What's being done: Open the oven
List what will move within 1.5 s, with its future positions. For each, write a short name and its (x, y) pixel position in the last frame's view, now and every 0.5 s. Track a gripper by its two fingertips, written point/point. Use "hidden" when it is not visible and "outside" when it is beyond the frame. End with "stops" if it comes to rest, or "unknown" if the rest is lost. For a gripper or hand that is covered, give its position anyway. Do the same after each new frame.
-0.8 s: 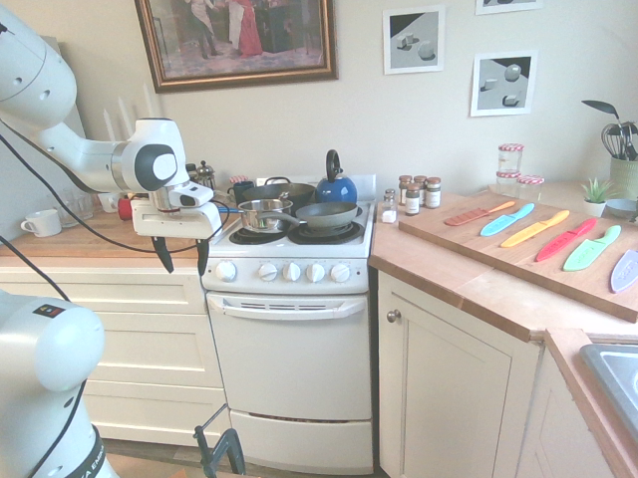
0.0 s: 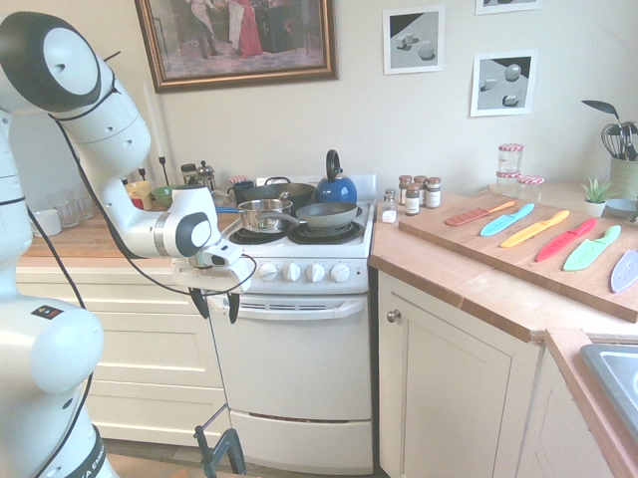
robot gripper: (206, 319)/(232, 323) (236, 306)/(261, 310) (249, 311)/(276, 313) (253, 318)/(282, 319)

